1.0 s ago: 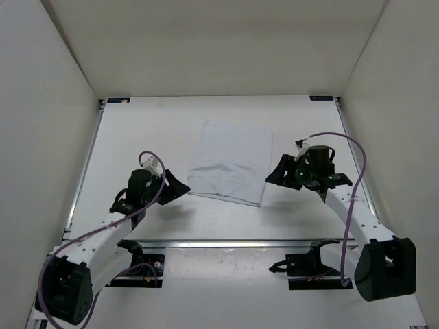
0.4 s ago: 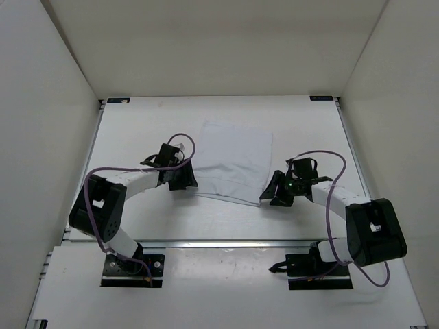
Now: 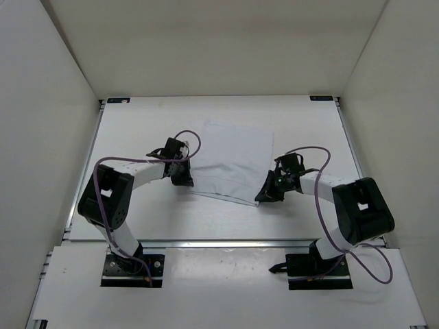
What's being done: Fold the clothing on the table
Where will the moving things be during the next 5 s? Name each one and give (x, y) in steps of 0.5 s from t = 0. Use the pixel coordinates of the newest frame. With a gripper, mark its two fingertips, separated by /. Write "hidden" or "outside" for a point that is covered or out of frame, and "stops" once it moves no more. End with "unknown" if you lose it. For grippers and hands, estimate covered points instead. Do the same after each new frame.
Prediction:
white folded garment: (231, 163) (228, 180) (229, 181) (230, 177) (230, 175) (232, 177) (242, 184) (242, 189) (230, 190) (228, 192) (227, 193)
left gripper: (193, 186)/(191, 185) (188, 209)/(185, 209) (194, 185)/(190, 189) (201, 149)/(196, 158) (194, 151)/(189, 159) (198, 177)/(190, 179) (208, 190)/(203, 191) (214, 199)/(211, 199) (214, 199)/(210, 199) (212, 198)/(207, 199) (206, 192)/(201, 198)
right gripper: (255, 200)/(259, 201) (264, 213)/(267, 214) (267, 191)/(271, 195) (269, 159)/(273, 166) (267, 165)/(277, 172) (266, 183)/(276, 186) (275, 181)/(280, 182) (261, 179)/(265, 180) (225, 183)/(229, 185) (215, 191)/(219, 192) (222, 186)/(227, 189)

